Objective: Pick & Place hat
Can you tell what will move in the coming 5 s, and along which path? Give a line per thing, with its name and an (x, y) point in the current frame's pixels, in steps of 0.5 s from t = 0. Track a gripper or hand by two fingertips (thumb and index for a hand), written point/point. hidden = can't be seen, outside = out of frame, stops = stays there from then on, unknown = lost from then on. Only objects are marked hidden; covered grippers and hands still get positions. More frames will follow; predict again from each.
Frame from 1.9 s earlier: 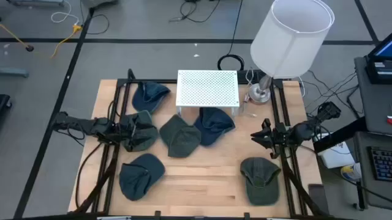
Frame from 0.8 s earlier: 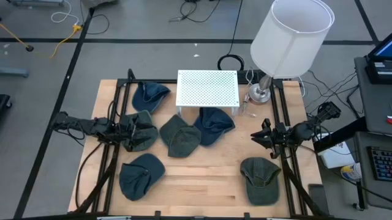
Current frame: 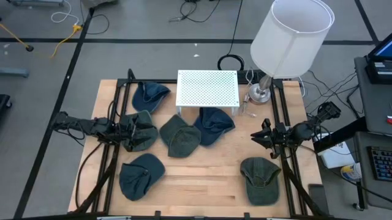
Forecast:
robot's right gripper: (251, 138)/(251, 136) (251, 138)/(251, 136) (251, 143)/(250, 140) (251, 138)/(250, 135) (248, 142)/(247, 134) (243, 144)/(245, 138) (249, 168)/(252, 164) (256, 187)/(263, 185) (251, 194)/(261, 193) (246, 195)/(257, 194) (246, 193)/(256, 192)

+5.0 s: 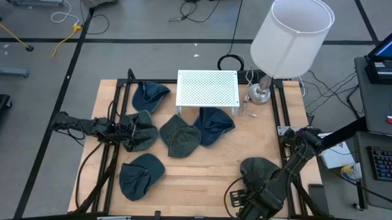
dark green baseball cap: (260, 181) (260, 181) (260, 181) (260, 181) (260, 181) (248, 170) (236, 162) (225, 165) (214, 172) (199, 167) (179, 135)
robot's right gripper: (246, 193)/(256, 192) (241, 191)/(250, 189) (244, 187)/(253, 186) (250, 188)/(250, 188) (250, 188)/(250, 188) (247, 177)/(247, 177) (249, 171)/(249, 171) (248, 176)/(248, 176) (239, 183)/(239, 182) (227, 180)/(227, 179) (201, 152)/(201, 152)

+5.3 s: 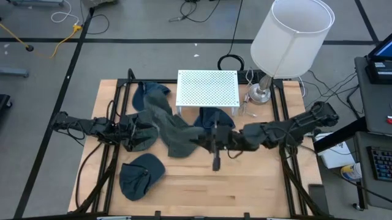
dark green baseball cap: (167, 116) (163, 107) (161, 105) (161, 110) (160, 115) (160, 119) (161, 122) (161, 124) (163, 129) (159, 132) (150, 124)
robot's left gripper: (153, 127)/(150, 138) (152, 126)/(148, 134) (141, 114)/(135, 122) (137, 101)/(132, 116) (135, 87)/(132, 108) (151, 92)/(150, 113) (159, 100)/(157, 117) (156, 105)/(155, 114) (152, 118)/(151, 119) (151, 120)/(150, 122) (150, 124)/(149, 125)
robot's right gripper: (189, 138)/(189, 138) (183, 125)/(183, 124) (183, 125)/(183, 125) (183, 128)/(184, 128) (184, 132)/(184, 131) (184, 137)/(184, 136) (185, 139)/(185, 139) (185, 139)/(185, 138) (185, 140)/(185, 138) (191, 140)/(193, 128) (207, 139)/(208, 128)

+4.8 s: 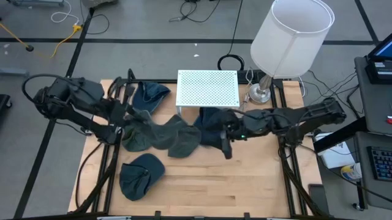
dark green baseball cap: (151, 130) (149, 115) (147, 101) (160, 87) (176, 85) (185, 85) (189, 85) stops
robot's left gripper: (149, 123)/(149, 124) (153, 121)/(152, 122) (163, 91)/(162, 92) (175, 68)/(175, 69) (185, 77)/(185, 77) (199, 78)/(198, 78) (202, 81)/(201, 81) (203, 83)/(202, 83) (205, 86)/(204, 86) (206, 81)/(205, 82) (208, 82)/(207, 83)
robot's right gripper: (202, 140)/(203, 129) (211, 137)/(211, 126) (211, 134)/(211, 123) (211, 120)/(214, 108) (216, 105)/(222, 93) stops

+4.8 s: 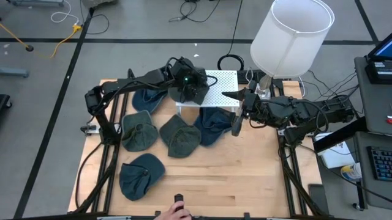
human hand: (192, 219)/(188, 212) (200, 218)/(194, 211) (200, 218)/(193, 210) (176, 219)/(170, 213) outside outside outside outside outside outside outside
robot's left gripper: (204, 81)/(203, 81) (209, 83)/(208, 83) (210, 82)/(205, 84) (204, 66)/(201, 72) (182, 56)/(185, 64) (172, 78)/(175, 83) (158, 99)/(163, 99) (138, 115)/(145, 115) (139, 129)/(146, 127) (156, 136)/(162, 132) (160, 142)/(165, 137)

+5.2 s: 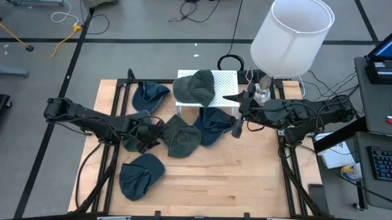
dark green baseball cap: (180, 136) (181, 136) (183, 136) (183, 135) (182, 135) (174, 140) (164, 156) (172, 167) (194, 170) (201, 170) (200, 164)
robot's left gripper: (161, 143)/(165, 138) (165, 145)/(170, 140) (169, 144)/(170, 143) (171, 140)/(171, 140) (168, 139)/(168, 139) (158, 141)/(158, 141) (151, 152)/(151, 151) (158, 159)/(159, 159) (180, 158)/(181, 158) (187, 156)/(187, 155) (189, 152)/(189, 152)
robot's right gripper: (218, 111)/(223, 97) (218, 111)/(223, 97) (218, 111)/(223, 97) (218, 111)/(223, 98) (218, 122)/(220, 108) (219, 139)/(219, 125) (221, 146)/(218, 131) (221, 150)/(217, 135) (227, 162)/(221, 148) (227, 161)/(223, 152) (229, 159)/(229, 159)

